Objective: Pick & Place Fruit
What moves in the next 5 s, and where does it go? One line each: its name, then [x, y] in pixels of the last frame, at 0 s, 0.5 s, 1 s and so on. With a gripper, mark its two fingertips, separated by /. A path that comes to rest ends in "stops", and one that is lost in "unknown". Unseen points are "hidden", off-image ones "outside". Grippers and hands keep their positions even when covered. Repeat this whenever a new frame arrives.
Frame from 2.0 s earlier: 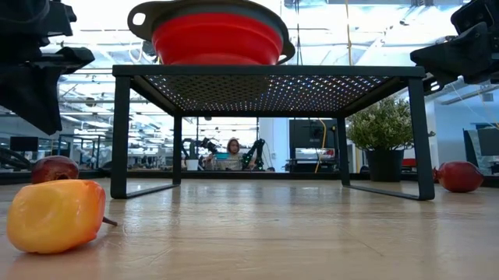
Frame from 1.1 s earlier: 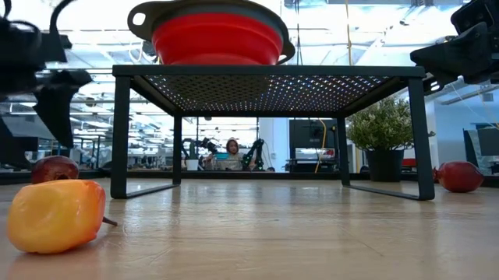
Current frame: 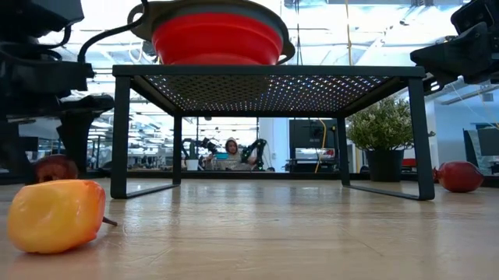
dark red pomegranate: [55, 172] [57, 173] [59, 142] [28, 122] hidden hidden hidden hidden hidden hidden hidden
left gripper: [33, 184]/[83, 176] [37, 184]/[82, 176] [41, 152]/[82, 147] [9, 129]/[55, 131] outside outside outside outside outside outside outside

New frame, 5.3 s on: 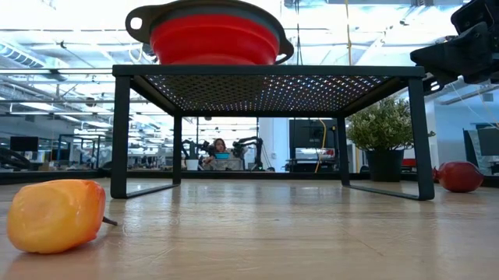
right gripper: [411, 54]/[410, 58] [411, 54]/[410, 58] [411, 54]/[410, 58] [411, 54]/[410, 58] [411, 54]/[410, 58] [411, 54]/[410, 58] [411, 54]/[410, 58] [411, 54]/[410, 58] [411, 54]/[410, 58] [411, 53]/[410, 57] [411, 43]/[409, 47]

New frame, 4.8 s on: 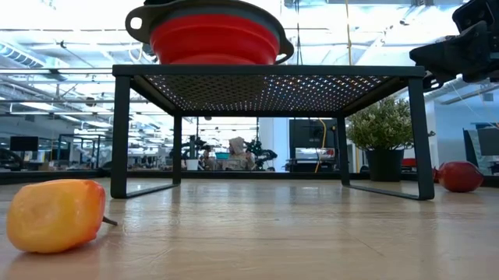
left gripper: [186, 3]/[203, 22] outside outside outside outside [127, 0]/[138, 23] [112, 1]/[124, 32] [111, 3]/[122, 34] [112, 5]/[122, 35] [116, 16]/[119, 25] [116, 21]/[118, 25]
right gripper: [411, 51]/[409, 56] [411, 30]/[409, 33] [410, 9]/[409, 9] [407, 12]/[406, 13] [402, 31]/[401, 34] [401, 52]/[400, 56] [414, 80]/[410, 81] [423, 98]/[419, 97] [431, 114]/[426, 111] [436, 119]/[431, 116] [440, 126]/[434, 125]

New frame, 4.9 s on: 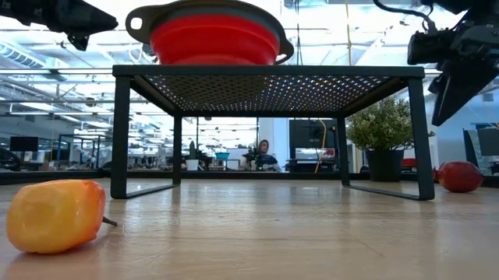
red pomegranate: [459, 177] [459, 177] [459, 177] [459, 177] [459, 177] [459, 177] [459, 177] [459, 177] [459, 177] [458, 177] [440, 150]
left gripper: [116, 19]/[119, 24] [115, 25]/[117, 30] [103, 25]/[106, 30] [92, 20]/[96, 25] [86, 13]/[91, 18] [88, 16]/[93, 20] [98, 31]/[103, 36] [108, 47]/[113, 51] [107, 45]/[112, 50] stops
right gripper: [437, 126]/[432, 124] [454, 127]/[441, 132] [454, 127]/[440, 133] [456, 131]/[438, 137] [451, 132]/[431, 140] [443, 132]/[429, 141] [455, 145]/[437, 151] [466, 158]/[444, 161] [465, 170]/[447, 169] [464, 183]/[449, 177] [445, 156]/[431, 151]

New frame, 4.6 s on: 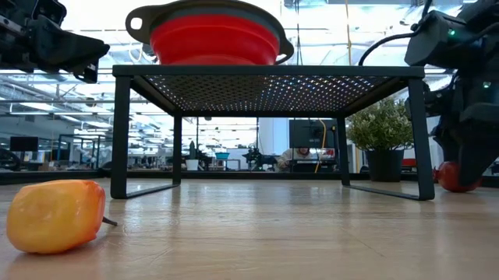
red pomegranate: [458, 177] [435, 144] [413, 111] [399, 91] hidden hidden hidden hidden hidden hidden [253, 3]
right gripper: [464, 185]/[450, 179] [441, 149]/[427, 144] [418, 113]/[404, 108] [404, 92]/[390, 87] outside outside outside outside outside [282, 0]/[281, 3] [243, 0]/[243, 9]

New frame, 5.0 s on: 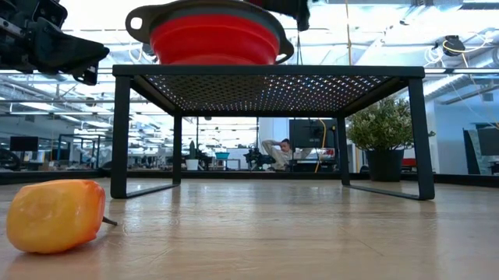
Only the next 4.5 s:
right gripper: [243, 0]/[243, 9] [234, 17]/[235, 29] [228, 28]/[231, 40] outside outside outside outside outside [497, 97]/[497, 109] [497, 100]/[485, 110]

